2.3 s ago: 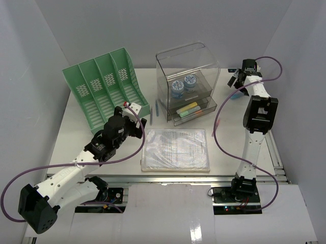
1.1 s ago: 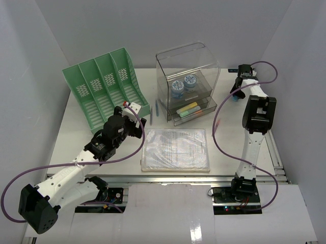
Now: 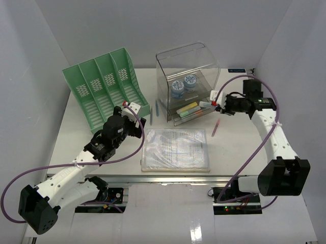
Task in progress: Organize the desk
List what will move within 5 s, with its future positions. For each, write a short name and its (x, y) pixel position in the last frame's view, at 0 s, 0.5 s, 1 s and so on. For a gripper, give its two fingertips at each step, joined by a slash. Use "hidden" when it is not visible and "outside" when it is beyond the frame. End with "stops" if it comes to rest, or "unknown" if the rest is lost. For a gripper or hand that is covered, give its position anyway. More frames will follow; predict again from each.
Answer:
blue highlighter: (206, 105) hidden (192, 106) hidden hidden (190, 98) stops
clear upper drawer: (192, 108) (192, 108) (192, 108) (190, 106) (189, 102) (186, 98) stops
robot's left gripper: (127, 115)/(143, 123) (125, 115)/(141, 122) (125, 115)/(141, 122) (125, 114)/(141, 122) (125, 114)/(142, 122) (135, 117)/(150, 127) (153, 122)/(164, 127) (139, 127)/(149, 129) (136, 132)/(145, 131) stops
robot's right gripper: (215, 109)/(216, 104) (195, 108)/(193, 104) (196, 108)/(194, 101) (197, 131)/(197, 131) (193, 111)/(192, 110) (193, 112)/(193, 108) (199, 120)/(203, 115) (193, 112)/(196, 115) (193, 105)/(194, 107) (193, 104)/(194, 106) (193, 108)/(194, 110)

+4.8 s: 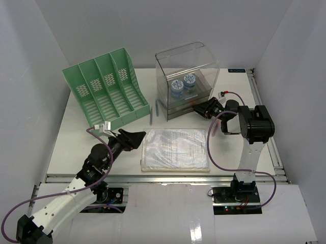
clear lower drawer: (185, 104) (185, 104) (185, 103) (185, 103) (185, 103) (189, 110) (190, 112) stops
robot's left gripper: (135, 133)/(145, 132) (135, 134)/(144, 133) (136, 135)/(145, 134) (136, 135)/(145, 133) (137, 136)/(147, 134) (142, 131)/(154, 127) (158, 116)/(166, 114) (157, 115)/(163, 114) (156, 113)/(162, 112) (154, 112)/(160, 111) (156, 111)/(160, 110)
robot's right gripper: (193, 106)/(194, 108) (192, 107)/(193, 109) (192, 106)/(193, 108) (192, 105)/(192, 106) (193, 107)/(193, 107) (200, 114)/(200, 115) (204, 109)/(206, 110) (205, 116)/(213, 106) (209, 116)/(218, 107) (211, 117)/(219, 108) (212, 118)/(220, 109)

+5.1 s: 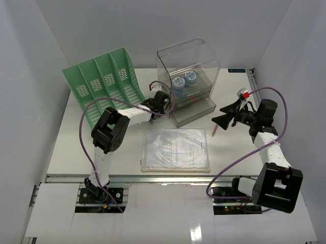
blue pen: hidden hidden (168, 132) (194, 110) hidden (182, 108) stops
robot's left gripper: (157, 111)/(159, 111) (158, 118)/(159, 118) (162, 134)/(163, 135) (188, 113)/(188, 114) (183, 109)/(190, 117) (164, 117)/(176, 128) (131, 130)/(147, 138) (129, 130)/(145, 137) (130, 130)/(145, 137) (131, 131)/(146, 139) (140, 129)/(155, 134)
robot's right gripper: (212, 118)/(220, 109) (213, 119)/(220, 110) (215, 135)/(220, 117) (215, 151)/(216, 134) (221, 152)/(220, 135) (226, 138)/(221, 125) (218, 131)/(212, 121) (218, 129)/(216, 126) (215, 123)/(214, 122) (197, 112)/(196, 111) (196, 112)/(195, 102)

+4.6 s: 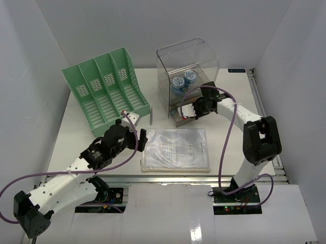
gray-purple pen: (151, 116) (151, 116) hidden hidden hidden (162, 117) (191, 111) (194, 106) hidden (190, 106) (190, 106)
robot's left gripper: (131, 131)/(147, 138) (142, 128)/(154, 131) (150, 116)/(157, 117) (148, 119)/(152, 119) (149, 121)/(151, 121) (158, 124)/(159, 125) (183, 116)/(184, 118) (188, 111)/(189, 112) (183, 114)/(194, 124) (156, 122)/(168, 135) (128, 128)/(143, 138)
robot's right gripper: (196, 112)/(195, 110) (197, 112)/(196, 102) (200, 129)/(203, 118) (201, 131)/(204, 120) (204, 130)/(208, 119) (209, 128)/(213, 118) (211, 128)/(215, 118) (215, 127)/(220, 118) (214, 138)/(216, 128) (206, 133)/(205, 131) (195, 118)/(194, 116)

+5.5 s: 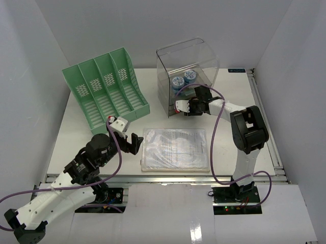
robot's left gripper: (127, 128)/(143, 137) (132, 131)/(147, 141) (138, 136)/(152, 143) (137, 144)/(148, 147) (137, 148)/(147, 150) (136, 152)/(146, 152) (136, 152)/(146, 152) (136, 152)/(146, 152) (136, 152)/(146, 152) (137, 156)/(147, 154) (136, 156)/(146, 153)
robot's right gripper: (192, 112)/(192, 107) (191, 122)/(192, 110) (191, 136)/(189, 122) (189, 138)/(188, 123) (184, 139)/(183, 125) (182, 142)/(181, 129) (182, 139)/(181, 126) (181, 137)/(181, 124) (181, 137)/(180, 126) (181, 132)/(181, 131) (185, 134)/(185, 134)

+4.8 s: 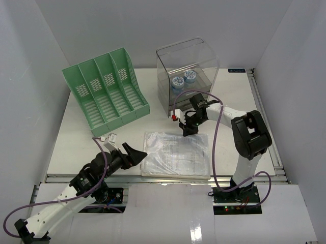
clear document pouch: (176, 155) (177, 152) (178, 150) (178, 150) (178, 150) (177, 150) (177, 151) (177, 151) (179, 153) (179, 149) (176, 148)
robot's left gripper: (137, 156)/(146, 153) (136, 156)/(146, 153) (136, 157)/(147, 154) (139, 143)/(152, 144) (139, 132)/(152, 133) (141, 132)/(151, 134) (144, 134)/(153, 137) (146, 139)/(153, 141) (154, 143)/(155, 144) (155, 139)/(155, 139) (160, 138)/(160, 138)
robot's right gripper: (183, 135)/(183, 135) (185, 133)/(185, 133) (187, 130)/(187, 130) (186, 127)/(186, 127) (186, 129)/(186, 129) (185, 130)/(185, 129) (185, 130)/(185, 130) (185, 130)/(185, 130) (185, 131)/(185, 131) (186, 139)/(184, 125) (180, 134)/(175, 117)

